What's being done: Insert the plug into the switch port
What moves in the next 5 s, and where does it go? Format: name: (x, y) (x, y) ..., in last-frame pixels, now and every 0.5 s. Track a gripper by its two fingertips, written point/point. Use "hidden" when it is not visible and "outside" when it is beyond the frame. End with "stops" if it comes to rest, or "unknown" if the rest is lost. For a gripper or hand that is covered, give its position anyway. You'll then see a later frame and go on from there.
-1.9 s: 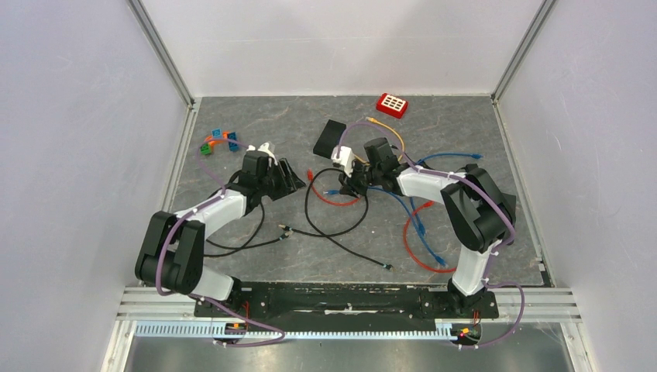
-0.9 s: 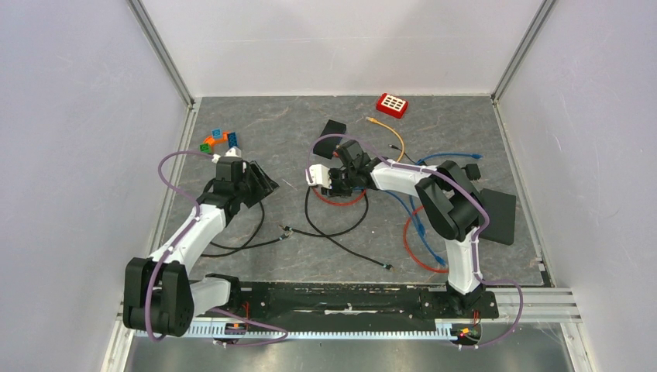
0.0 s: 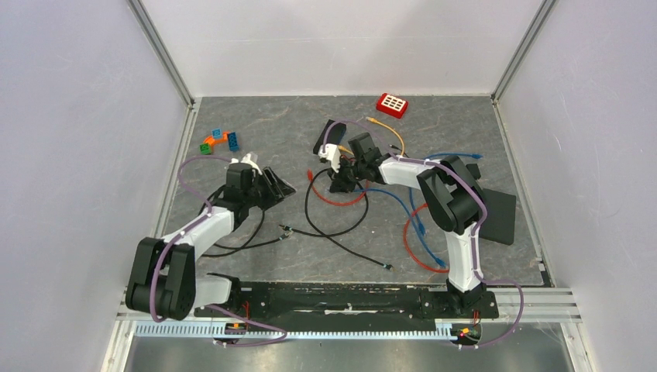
robot's left gripper: (283, 197)/(293, 190) (300, 189)/(311, 183) (311, 186)/(321, 181) (319, 182)/(324, 178) (324, 181)/(324, 181) (323, 182)/(323, 182) (323, 183)/(323, 183) (323, 182)/(323, 182) (322, 181)/(322, 181) (322, 180)/(322, 180) (315, 180)/(322, 175)

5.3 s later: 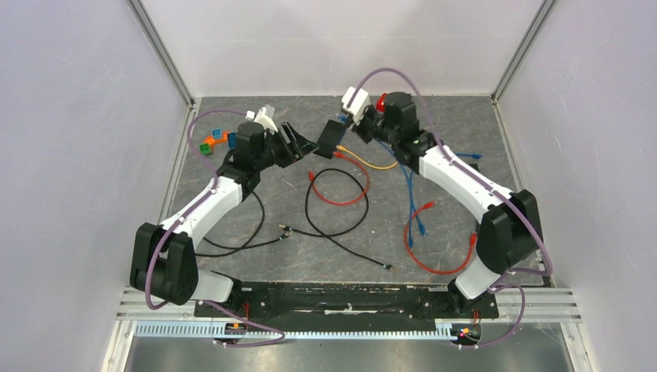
black network switch: (330, 139) (330, 139) (330, 139) (330, 139) (330, 139) (330, 139) (331, 140) (333, 140) (337, 143) (340, 145) (342, 147)
blue ethernet cable: (393, 173) (392, 174) (391, 176) (391, 177) (390, 180) (390, 180) (391, 180) (392, 181) (394, 185) (397, 188) (400, 190)
robot's left gripper: (304, 152)/(316, 145) (293, 143)/(306, 135) (305, 136)/(314, 129) (316, 135)/(323, 129) (322, 137)/(327, 132) (322, 137)/(327, 133) (323, 137)/(328, 133) (326, 138)/(331, 134) (329, 140)/(334, 136) (333, 143)/(337, 139) (334, 145)/(339, 141)
robot's right gripper: (346, 122)/(346, 121) (360, 122)/(360, 122) (356, 135)/(356, 135) (357, 140)/(357, 140) (350, 145)/(350, 145) (352, 144)/(352, 143) (353, 142)/(353, 142) (356, 144)/(356, 144) (359, 148)/(359, 147) (362, 151)/(362, 151) (364, 153)/(364, 153)

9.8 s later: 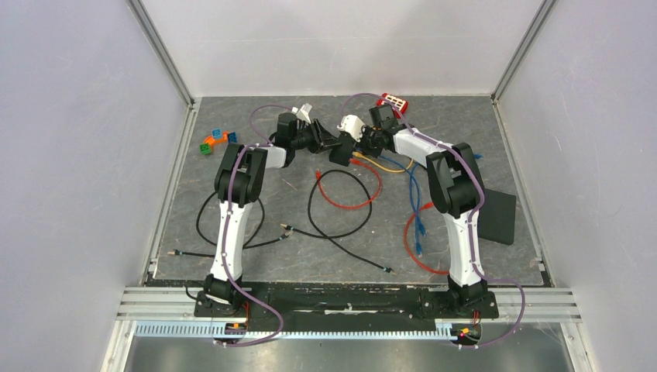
black network switch: (344, 147) (344, 146) (344, 145) (346, 147) (341, 141) (331, 130) (322, 120) (327, 124) (335, 128) (350, 127) (360, 131)
blue ethernet cable: (401, 189) (401, 189) (400, 188) (401, 189) (397, 188) (389, 187) (382, 185) (383, 190) (386, 197) (377, 200) (338, 197)
red ethernet cable: (353, 186) (353, 185) (353, 184) (355, 187) (349, 186) (339, 183) (328, 180) (325, 180) (321, 176) (317, 167) (320, 168)
yellow ethernet cable: (389, 152) (389, 152) (389, 151) (390, 152) (385, 152) (375, 149) (366, 147) (365, 153) (367, 159) (373, 161) (378, 167)
looped black cable: (339, 221) (339, 221) (339, 221) (339, 222) (337, 222) (332, 221) (328, 221) (325, 219) (321, 215) (312, 209) (312, 209)
robot's left gripper: (340, 145)/(344, 143) (341, 146)/(344, 144) (341, 144)/(344, 142) (344, 146)/(347, 144) (345, 147)/(348, 146) (333, 139)/(338, 137) (308, 119)/(316, 117) (294, 134)/(303, 129) (277, 151)/(288, 146) (278, 169)/(289, 164) (290, 181)/(302, 177)
robot's right gripper: (362, 151)/(362, 151) (362, 152)/(362, 152) (361, 150)/(361, 149) (364, 151)/(364, 151) (364, 153)/(364, 153) (356, 153)/(356, 153) (337, 132)/(337, 132) (338, 143)/(338, 142) (345, 132)/(345, 132) (356, 141)/(356, 141) (364, 147)/(366, 148)

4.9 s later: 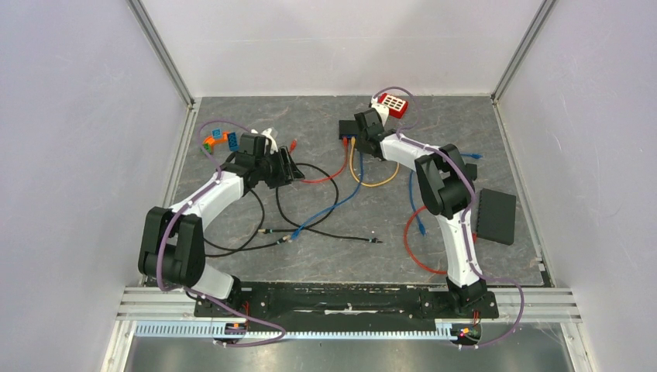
robot's left gripper: (291, 181)/(302, 176) (287, 182)/(299, 178) (254, 182)/(267, 176) (249, 208)/(260, 202) (263, 206)/(274, 202) (287, 196)/(305, 198) (282, 200)/(301, 204) stops
robot's right gripper: (363, 145)/(363, 145) (371, 153)/(383, 157) (388, 169)/(399, 168) (390, 177)/(401, 175) (396, 184)/(408, 183) (413, 183)/(426, 180) (415, 153)/(427, 149) (443, 160)/(454, 157) (415, 155)/(422, 149) (413, 159)/(420, 152) (412, 163)/(417, 156)

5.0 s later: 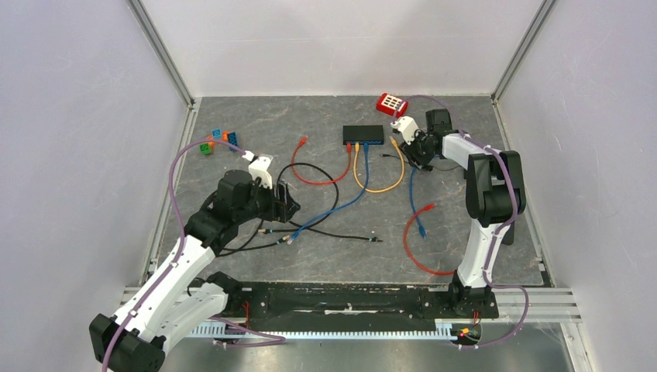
blue ethernet cable: (428, 181) (428, 181) (429, 175) (430, 170) (422, 173) (419, 177) (418, 175) (417, 172) (404, 178) (387, 185) (386, 187)
black power adapter with cord: (443, 168) (445, 166) (444, 158) (437, 154) (425, 158) (418, 153) (416, 150) (415, 148) (398, 151) (376, 156) (374, 160)
robot's left gripper: (280, 201)/(298, 205) (279, 199)/(297, 204) (277, 198)/(295, 202) (276, 198)/(294, 202) (285, 199)/(301, 202) (295, 202)/(310, 205) stops
robot's right gripper: (412, 163)/(418, 156) (416, 161)/(416, 160) (430, 134)/(430, 134) (430, 137)/(430, 137) (413, 139)/(413, 139) (419, 122)/(419, 122) (412, 116)/(412, 116) (426, 115)/(426, 115) (411, 119)/(411, 119) (384, 125)/(384, 125) (367, 128)/(367, 128)

